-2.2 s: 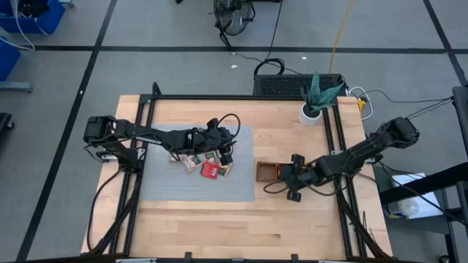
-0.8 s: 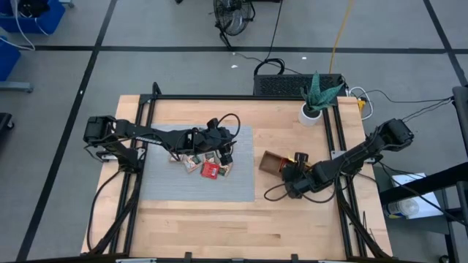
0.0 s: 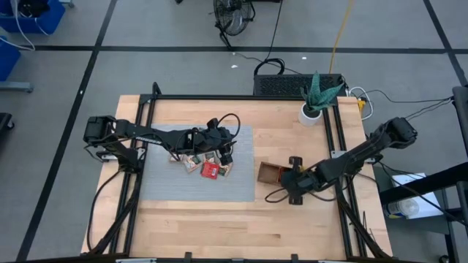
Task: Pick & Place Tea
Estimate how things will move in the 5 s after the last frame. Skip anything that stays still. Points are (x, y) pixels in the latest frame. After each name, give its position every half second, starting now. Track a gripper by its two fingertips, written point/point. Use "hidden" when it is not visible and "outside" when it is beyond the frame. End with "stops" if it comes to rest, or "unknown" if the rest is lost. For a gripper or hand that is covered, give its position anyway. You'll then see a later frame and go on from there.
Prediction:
red tea packet: (210, 170) (210, 170) (210, 170) (210, 170) (210, 170) (210, 170) (210, 170) (215, 175) (214, 176) (214, 177) (218, 179)
robot's left gripper: (235, 136)/(237, 141) (235, 136)/(237, 141) (235, 136)/(237, 141) (235, 136)/(237, 141) (232, 138)/(234, 143) (212, 159)/(215, 170) (206, 162)/(208, 174) (207, 165)/(208, 176) (214, 175)/(212, 186) stops
robot's right gripper: (283, 182)/(283, 182) (294, 202)/(294, 202) (309, 197)/(309, 197) (308, 186)/(308, 186) (291, 180)/(291, 180) (284, 161)/(284, 161) (285, 153)/(285, 153) (281, 157)/(281, 157) stops

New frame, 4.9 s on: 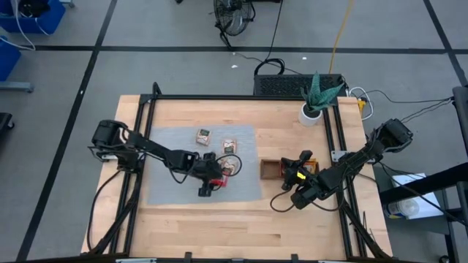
red tea packet: (218, 178) (221, 184) (226, 195) (218, 203) (219, 203) (221, 204) (222, 203) (226, 169) (226, 153) (234, 159) (235, 160)
robot's left gripper: (216, 175)/(215, 187) (216, 181)/(215, 185) (227, 196)/(227, 196) (217, 204)/(217, 204) (220, 203)/(220, 203) (219, 206)/(219, 206) (219, 206)/(219, 206) (229, 172)/(229, 172) (222, 153)/(222, 154) (233, 159)/(233, 159) (235, 160)/(235, 160)
robot's right gripper: (281, 157)/(281, 157) (281, 157)/(281, 157) (274, 159)/(274, 159) (259, 166)/(259, 166) (248, 188)/(243, 179) (244, 193)/(237, 185) (233, 192)/(228, 184) (234, 175)/(232, 166) (235, 162)/(233, 154) (233, 158)/(230, 150) (232, 157)/(231, 153)

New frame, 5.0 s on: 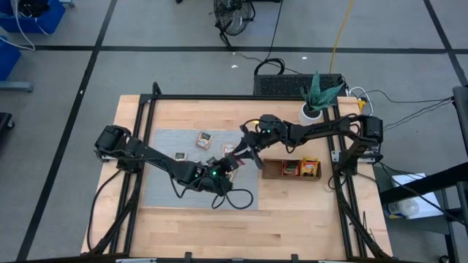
red tea packet: (235, 160) (243, 160) (251, 160) (262, 163) (277, 167) (288, 170) (288, 171) (287, 171) (287, 172) hidden hidden
robot's left gripper: (235, 160)/(235, 160) (238, 163)/(237, 165) (235, 161)/(235, 174) (224, 146)/(226, 158) (227, 143)/(229, 154) stops
robot's right gripper: (232, 157)/(231, 153) (232, 164)/(232, 164) (237, 155)/(237, 155) (272, 168)/(272, 168) (289, 168)/(289, 168) (289, 167)/(289, 167) (289, 172)/(289, 172) (288, 178)/(288, 177) (289, 171)/(293, 164) (272, 178)/(272, 178) (278, 174)/(278, 174)

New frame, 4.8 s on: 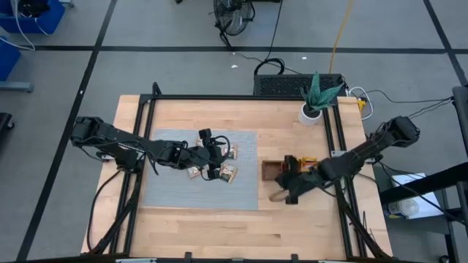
robot's left gripper: (227, 143)/(229, 154) (227, 144)/(229, 155) (227, 144)/(229, 155) (229, 151)/(230, 162) (229, 146)/(231, 157) (226, 142)/(228, 152) (225, 146)/(226, 156) (205, 139)/(210, 146) (193, 138)/(199, 142) (197, 142)/(203, 145) (197, 141)/(202, 144)
robot's right gripper: (273, 179)/(273, 179) (288, 170)/(288, 170) (289, 174)/(289, 174) (283, 174)/(283, 174) (282, 165)/(282, 165) (284, 162)/(284, 162) (291, 152)/(291, 152) stops

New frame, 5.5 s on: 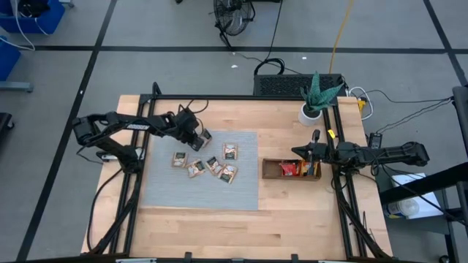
beige and green tea packet: (204, 137) (217, 135) (229, 134) (232, 136) (234, 140) (246, 145) (258, 150) (266, 155) (268, 159) stops
robot's left gripper: (200, 141)/(200, 141) (208, 135)/(208, 135) (227, 131)/(227, 131) (227, 133)/(227, 133) (226, 134)/(226, 134) (226, 133)/(226, 133) (226, 136)/(226, 137) stops
robot's right gripper: (291, 149)/(291, 149) (291, 148)/(291, 148) (276, 144)/(276, 143) (236, 142)/(238, 133) (232, 142)/(233, 135) (234, 136)/(236, 133) (243, 135)/(243, 135) (272, 157)/(272, 157) (274, 161)/(274, 161) (273, 158)/(273, 158) (273, 158)/(274, 156)

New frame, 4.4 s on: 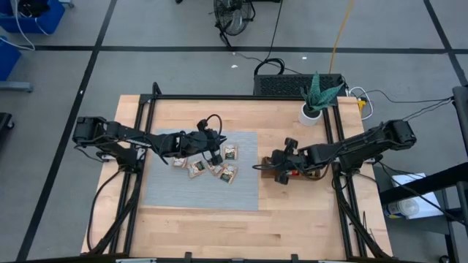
beige and green tea packet: (179, 160) (179, 160) hidden hidden hidden hidden hidden hidden hidden (207, 136) (226, 140)
robot's left gripper: (227, 137)/(228, 139) (227, 137)/(228, 139) (227, 137)/(228, 139) (206, 145)/(209, 149) (176, 164)/(181, 174) (179, 158)/(180, 169) (179, 160)/(180, 171) (180, 160)/(181, 170) (184, 165)/(184, 166) (209, 142)/(209, 142) (227, 145)/(227, 145)
robot's right gripper: (273, 160)/(273, 160) (273, 158)/(273, 157) (269, 153)/(271, 148) (259, 148)/(261, 142) (262, 144)/(264, 138) (265, 145)/(267, 140) (265, 145)/(267, 139) (265, 145)/(267, 139) (265, 145)/(267, 139) (254, 146)/(255, 140) (237, 142)/(236, 137)

